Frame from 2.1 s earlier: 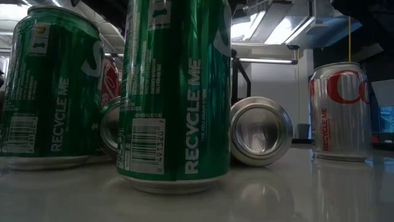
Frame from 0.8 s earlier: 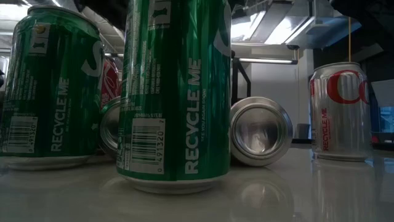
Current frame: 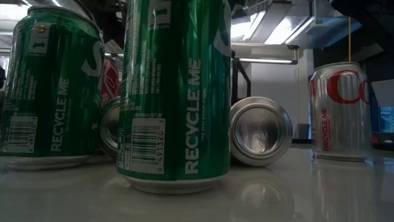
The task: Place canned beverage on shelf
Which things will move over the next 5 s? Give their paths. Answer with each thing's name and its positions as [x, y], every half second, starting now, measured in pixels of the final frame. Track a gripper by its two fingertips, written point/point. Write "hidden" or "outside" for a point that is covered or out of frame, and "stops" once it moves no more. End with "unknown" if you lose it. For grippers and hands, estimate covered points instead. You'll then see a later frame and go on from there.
silver soda can: [69, 30] [69, 30] [69, 30] [69, 30] [70, 27] [135, 0] hidden hidden hidden hidden hidden
left gripper: outside outside outside outside outside outside outside [188, 46]/[219, 46] [191, 59]/[222, 59] [191, 64]/[222, 64] [191, 65]/[222, 65]

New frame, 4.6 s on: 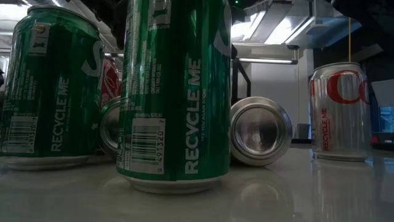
left gripper: [191, 65]/[222, 65] [191, 65]/[222, 65] [191, 65]/[222, 65] [191, 57]/[222, 57] [194, 54]/[225, 54] [198, 57]/[228, 57] [201, 63]/[231, 63] [204, 70]/[233, 70] [205, 78]/[235, 78] [206, 82]/[235, 82] [206, 82]/[235, 82]

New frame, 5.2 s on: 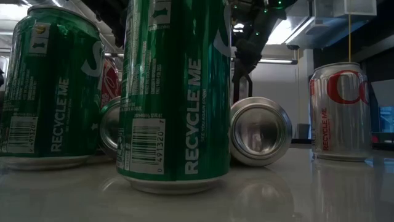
left gripper: [206, 82]/[235, 82] [206, 82]/[235, 82] [206, 82]/[235, 82] [202, 76]/[236, 76] [195, 65]/[233, 65] [182, 50]/[222, 50] outside outside outside outside outside

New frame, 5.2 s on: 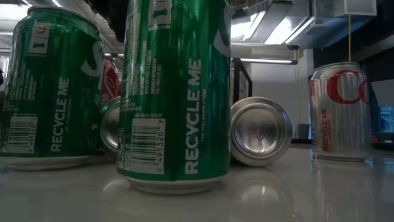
blue and silver can: hidden hidden hidden hidden hidden hidden hidden hidden [312, 14] [241, 6] hidden

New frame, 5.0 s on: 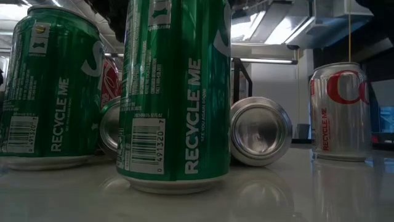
right gripper: [188, 22]/[222, 22] [188, 46]/[219, 46] [188, 62]/[217, 62] [188, 71]/[215, 71] [187, 73]/[214, 73] [183, 74]/[211, 74] [181, 76]/[209, 76] [179, 78]/[207, 78] stops

